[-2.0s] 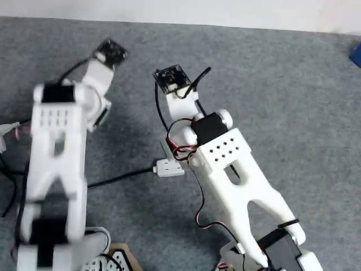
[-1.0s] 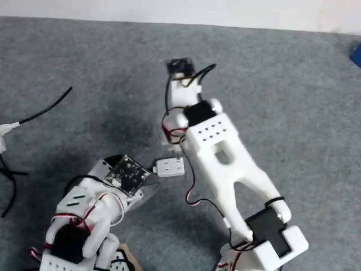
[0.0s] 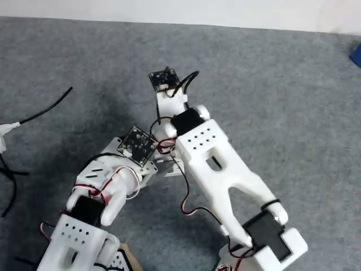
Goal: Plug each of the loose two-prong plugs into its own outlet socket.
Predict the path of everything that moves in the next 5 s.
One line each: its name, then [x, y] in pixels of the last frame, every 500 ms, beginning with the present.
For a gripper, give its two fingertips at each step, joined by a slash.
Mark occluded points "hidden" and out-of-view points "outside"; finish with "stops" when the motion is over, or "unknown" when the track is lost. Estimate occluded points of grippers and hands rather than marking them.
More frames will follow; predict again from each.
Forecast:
white two-prong plug with black cord: [171, 163] [179, 160] [182, 159] [182, 159] [182, 159] [180, 159] [180, 161] [180, 164] [186, 164] [183, 163] [180, 164]
left gripper: [156, 151]/[172, 161] [141, 148]/[160, 163] [114, 135]/[143, 142] [114, 135]/[143, 142] [114, 135]/[143, 142] [107, 134]/[136, 140] [106, 133]/[137, 138] stops
right gripper: [164, 165]/[177, 161] [173, 163]/[185, 160] [175, 162]/[188, 159] [175, 163]/[188, 160] [175, 163]/[188, 160] [174, 162]/[187, 159] [174, 165]/[187, 161] [174, 169]/[186, 164] [180, 169]/[193, 164] [178, 170]/[190, 165] [175, 171]/[187, 165]

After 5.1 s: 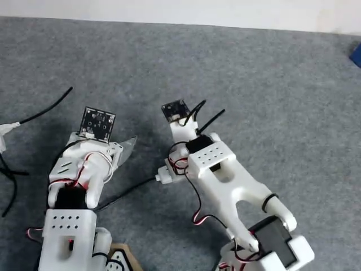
white outlet socket with black cord: [171, 174] [171, 174] [171, 174] [157, 161] [121, 127] [85, 94] [17, 110] [33, 135] stops
white two-prong plug with black cord: [180, 164] [180, 164] [180, 164] [180, 164] hidden hidden [12, 90] [28, 119] stops
left gripper: [105, 132]/[137, 137] [105, 132]/[136, 137] [133, 158]/[149, 172] [142, 156]/[154, 170] [109, 125]/[123, 135] [77, 94]/[91, 100] [10, 113]/[26, 111] [7, 126]/[27, 120] [11, 105]/[30, 105] [61, 134]/[75, 139] [108, 172]/[115, 176]
right gripper: [174, 171]/[187, 165] [177, 164]/[192, 158] [243, 140]/[263, 140] [283, 140]/[301, 144] [272, 152]/[289, 155] [261, 164]/[276, 166] [252, 167]/[267, 168] [250, 169]/[266, 171] [249, 179]/[262, 179] [249, 182]/[259, 182] [248, 185]/[256, 185]

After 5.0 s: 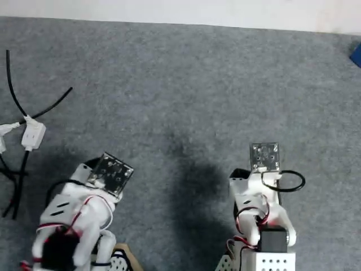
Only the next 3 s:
left gripper: [108, 172]/[115, 176] [115, 178]/[120, 182] [113, 189]/[118, 192] stops

